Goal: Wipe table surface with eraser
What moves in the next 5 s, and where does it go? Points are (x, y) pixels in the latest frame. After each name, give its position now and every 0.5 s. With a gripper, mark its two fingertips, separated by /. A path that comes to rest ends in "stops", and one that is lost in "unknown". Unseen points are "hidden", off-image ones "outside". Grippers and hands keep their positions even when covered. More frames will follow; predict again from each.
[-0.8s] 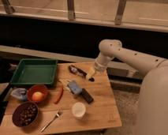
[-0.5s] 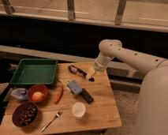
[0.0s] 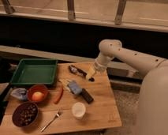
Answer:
black rectangular eraser: (87, 96) (87, 96) (87, 96) (87, 96) (87, 96) (87, 96) (87, 96) (87, 96) (87, 96) (87, 96) (90, 94)
robot's right gripper: (89, 78)/(101, 74) (89, 78)/(101, 74) (89, 78)/(101, 74) (90, 81)/(102, 76) (92, 85)/(104, 81) (89, 94)/(101, 87) (86, 98)/(98, 90) (84, 99)/(96, 92) (83, 101)/(95, 93) (85, 100)/(93, 95) (91, 96)/(92, 95)

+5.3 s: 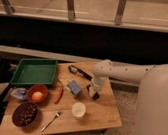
black rectangular eraser: (93, 92) (93, 89) (93, 93) (97, 94) (96, 87) (90, 91) (93, 93) (99, 90) (91, 89) (91, 97) (98, 91)
robot's right gripper: (95, 94)/(96, 93) (96, 90)/(97, 89) (95, 95)/(96, 95) (100, 96)/(101, 96) (99, 88)/(100, 88) (92, 92)/(92, 91) (96, 98)/(97, 97) (101, 91)/(102, 91) (94, 91)/(95, 90) (94, 98)/(95, 97) (101, 92)/(101, 92)

